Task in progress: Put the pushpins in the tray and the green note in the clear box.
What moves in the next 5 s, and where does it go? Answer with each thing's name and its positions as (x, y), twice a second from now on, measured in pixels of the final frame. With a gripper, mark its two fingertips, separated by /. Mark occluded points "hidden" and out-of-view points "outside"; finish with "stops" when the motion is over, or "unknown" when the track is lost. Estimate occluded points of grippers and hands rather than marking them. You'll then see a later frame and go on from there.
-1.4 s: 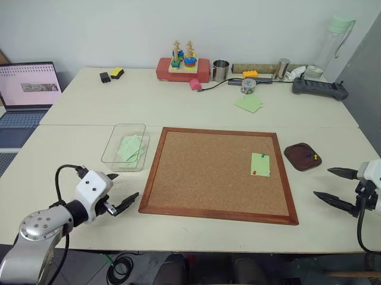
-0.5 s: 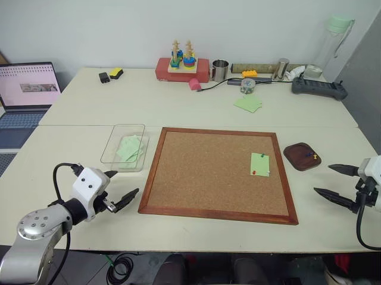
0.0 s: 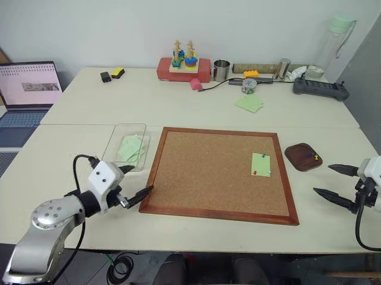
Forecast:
green pushpin: (263, 156) (263, 156) (263, 156) hidden (263, 156) (262, 155) (264, 146) (289, 144) (300, 152) (290, 151) (290, 151)
left gripper: (135, 167)/(153, 186) (167, 169)/(178, 181) (199, 170)/(204, 175) (211, 171)/(213, 173) stops
right gripper: (313, 188)/(327, 166) (292, 177)/(306, 157) (271, 165)/(285, 147) (258, 155)/(272, 140) (260, 156)/(266, 149) (260, 155)/(263, 152) (263, 146)/(264, 145) (288, 144)/(289, 143) (301, 153)/(303, 151) (292, 158)/(301, 152) (270, 173)/(277, 161)

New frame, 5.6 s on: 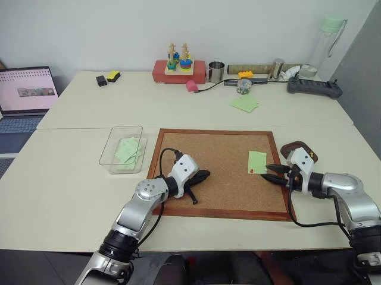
white pushpin: (266, 170) (266, 170) (266, 165) (267, 159) (299, 150) hidden hidden (304, 154) (304, 154) (304, 154) hidden
red pushpin: (252, 171) (252, 171) (252, 171) (252, 171) (252, 171) (252, 171) (252, 171) (253, 172) (253, 172) (252, 168) (249, 159)
green paper note: (258, 163) (258, 163) (257, 162) (258, 163) (258, 163) (258, 163) (258, 163) (258, 163) (258, 163) (256, 160) (252, 147)
left gripper: (208, 171)/(210, 173) (208, 172)/(210, 173) (209, 172)/(211, 173) (209, 172)/(211, 173) (209, 172)/(211, 173) (209, 172)/(211, 173) (209, 172)/(211, 173) (210, 172)/(212, 173) (210, 172)/(212, 173) (211, 171)/(213, 173) (214, 167)/(219, 171)
right gripper: (261, 175)/(265, 166) (263, 172)/(264, 170) (263, 167)/(265, 165) (264, 162)/(266, 159) (295, 152)/(298, 150) (295, 154)/(302, 150) (271, 167)/(277, 157) (250, 178)/(256, 164) (251, 175)/(254, 168) (250, 169)/(251, 167) (248, 161)/(249, 158)

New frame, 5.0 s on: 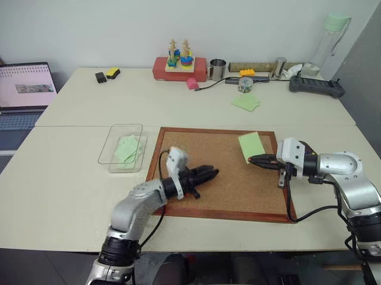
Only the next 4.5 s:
red pushpin: (249, 159) (233, 156) (229, 163) (226, 162) (258, 157) (298, 152) (301, 150) (300, 148) hidden hidden
green paper note: (252, 147) (235, 139) (228, 146) (223, 151) (218, 149) (213, 147) (183, 137) (136, 121) (124, 138) (126, 146)
left gripper: (214, 167)/(219, 171) (224, 145)/(233, 147) (232, 145)/(235, 145) (228, 152)/(230, 153) (223, 149)/(224, 150) (217, 146)/(219, 147) (187, 136)/(189, 136) (139, 121)/(141, 121) (124, 131)/(127, 132) (115, 135)/(130, 138)
right gripper: (248, 161)/(249, 158) (232, 157)/(233, 154) (227, 164)/(227, 162) (225, 163)/(226, 160) (256, 159)/(257, 156) (296, 154)/(297, 151) (281, 146)/(286, 137) (251, 132)/(257, 115) (236, 138)/(241, 119) (237, 139)/(242, 121)

